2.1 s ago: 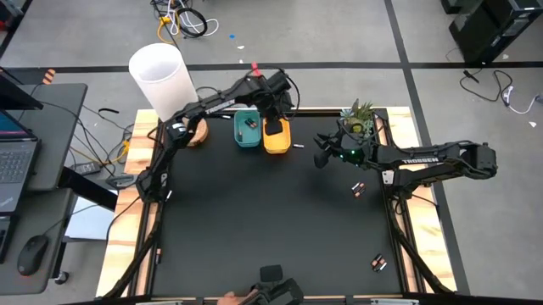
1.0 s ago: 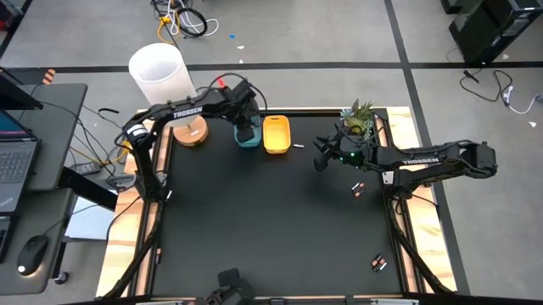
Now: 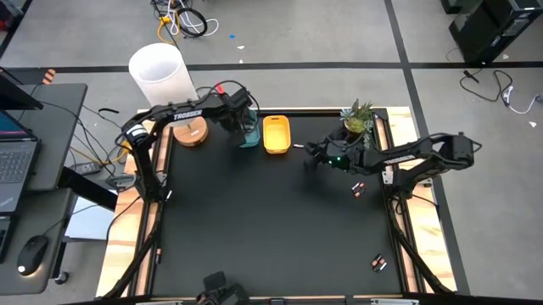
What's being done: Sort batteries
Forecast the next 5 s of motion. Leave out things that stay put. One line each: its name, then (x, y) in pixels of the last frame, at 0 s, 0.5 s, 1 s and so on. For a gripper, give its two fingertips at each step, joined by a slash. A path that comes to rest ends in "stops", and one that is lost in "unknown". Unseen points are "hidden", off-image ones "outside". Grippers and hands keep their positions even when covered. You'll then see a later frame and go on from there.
yellow bin: (277, 134) (277, 134) (277, 131) (277, 128) (279, 126) stops
left gripper: (246, 136)/(243, 133) (254, 130)/(252, 126) (252, 132)/(251, 129) (250, 135)/(250, 131) (249, 134)/(249, 130) (249, 130)/(248, 125) (247, 125)/(246, 121) (245, 121)/(244, 117) (250, 124)/(249, 119) (265, 136)/(265, 132) (285, 164)/(286, 154)
right gripper: (304, 148)/(307, 143) (298, 156)/(300, 150) (291, 153)/(293, 147) (284, 149)/(286, 144) (279, 146)/(281, 141) (277, 143)/(279, 138) (300, 132)/(302, 127) (322, 121)/(324, 116) (338, 124)/(339, 119) (342, 147)/(343, 142) (342, 155)/(343, 150)

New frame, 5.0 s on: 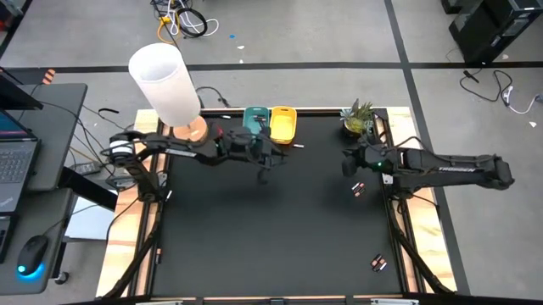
left gripper: (285, 164)/(286, 154) (255, 186)/(257, 173) (232, 196)/(237, 182) (215, 222)/(224, 210) (199, 249)/(212, 238) (177, 267)/(194, 258) (158, 264)/(172, 258) (157, 259)/(163, 256) (185, 244)/(190, 241) (213, 230)/(217, 225) (226, 215)/(228, 211)
right gripper: (342, 155)/(343, 150) (321, 169)/(322, 164) (315, 162)/(317, 157) (312, 156)/(315, 151) (308, 151)/(312, 145) (311, 142)/(314, 137) stops

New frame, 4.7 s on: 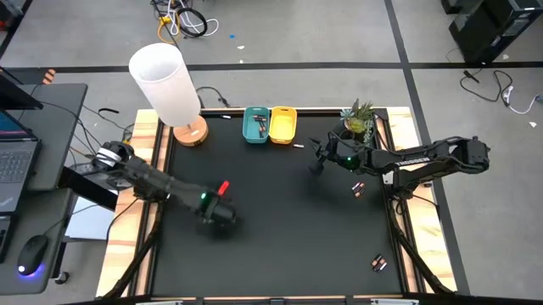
left gripper: (224, 224)/(227, 219) (227, 209)/(229, 205) (229, 201)/(231, 197) (233, 194)/(235, 190) (246, 172)/(246, 168) (256, 132)/(255, 128) (262, 124)/(260, 119) stops

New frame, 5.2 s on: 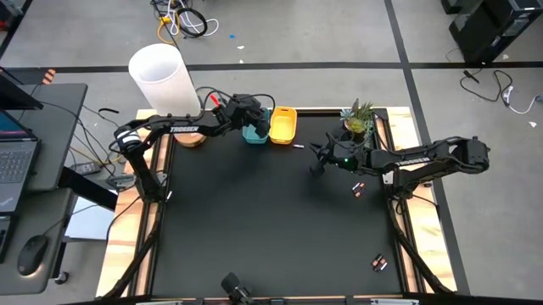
left gripper: (263, 125)/(259, 116) (263, 126)/(259, 117) (264, 128)/(261, 119) (264, 132)/(262, 123) (264, 139)/(262, 129) (256, 160)/(255, 149) (254, 171)/(254, 161) (257, 176)/(258, 166) (260, 180)/(261, 171) stops
right gripper: (308, 147)/(311, 142) (308, 149)/(311, 144) (307, 153)/(310, 148) (311, 159)/(313, 152) (322, 164)/(322, 154) (329, 181)/(331, 169) (336, 189)/(337, 177) (343, 191)/(342, 180) (350, 194)/(347, 182) (357, 194)/(352, 184) (358, 192)/(354, 185)

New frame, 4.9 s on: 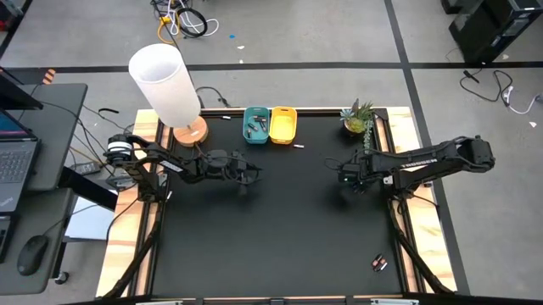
black and silver battery: hidden hidden hidden (346, 188) (346, 188) (346, 188) (346, 186) (346, 181) (345, 176) (344, 172) hidden
left gripper: (262, 179)/(264, 169) (262, 179)/(264, 169) (261, 180)/(263, 171) (261, 180)/(263, 171) (257, 187)/(258, 173) (266, 188)/(266, 173) (266, 184)/(267, 170) (266, 165)/(266, 154) (266, 146)/(264, 138) (265, 132)/(263, 126) (265, 135)/(263, 129)
right gripper: (358, 192)/(354, 185) (357, 191)/(354, 186) (347, 186)/(344, 181) (318, 175)/(316, 170) (283, 178)/(282, 175) (277, 177)/(276, 173) (277, 175)/(275, 170) (292, 172)/(291, 166) (308, 170)/(306, 162) (323, 169)/(321, 161) (336, 178)/(334, 169)

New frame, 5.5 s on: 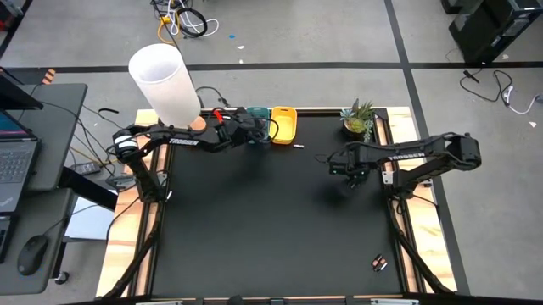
left gripper: (265, 137)/(263, 132) (265, 137)/(263, 132) (265, 138)/(263, 133) (266, 140)/(265, 135) (270, 145)/(268, 140) (271, 146)/(270, 141) (271, 146)/(270, 141) (271, 147)/(270, 142) (272, 149)/(271, 144) (274, 156)/(274, 151) (277, 169)/(277, 164)
right gripper: (350, 186)/(346, 178) (356, 196)/(352, 186) (354, 197)/(349, 187) (349, 197)/(345, 187) (346, 195)/(343, 185) (350, 192)/(347, 182) (354, 192)/(350, 183) (354, 192)/(351, 185) (355, 191)/(351, 186) (348, 190)/(345, 186) (327, 188)/(326, 184)

